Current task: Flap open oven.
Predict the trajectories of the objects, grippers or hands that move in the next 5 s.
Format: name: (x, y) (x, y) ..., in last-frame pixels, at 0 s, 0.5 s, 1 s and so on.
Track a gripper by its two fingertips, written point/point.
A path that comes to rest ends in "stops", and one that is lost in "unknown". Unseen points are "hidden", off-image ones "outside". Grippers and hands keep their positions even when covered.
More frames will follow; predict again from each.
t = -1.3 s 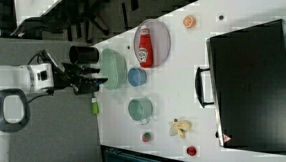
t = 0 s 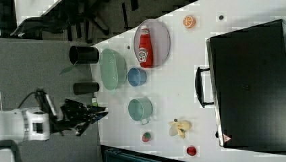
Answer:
oven door with black handle: (212, 87) (212, 87) (212, 87) (212, 87) (212, 87) (212, 87) (211, 87) (208, 87) (204, 86) (201, 85) (202, 85)
robot gripper: (108, 113)/(106, 108) (125, 105)/(121, 102) (148, 99)/(144, 97) (176, 94)/(172, 93) (205, 89)/(199, 90) (210, 89)/(204, 90) (210, 89)/(205, 89) (204, 87)/(200, 88) (197, 88)/(194, 88) (192, 89)/(190, 89) (193, 89)/(191, 88)

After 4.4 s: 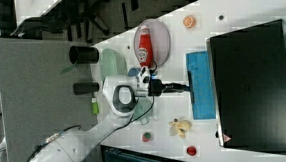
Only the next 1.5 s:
robot gripper: (191, 89)/(189, 89) (193, 89)/(191, 88) (193, 88)/(190, 88) (177, 82)/(173, 82)

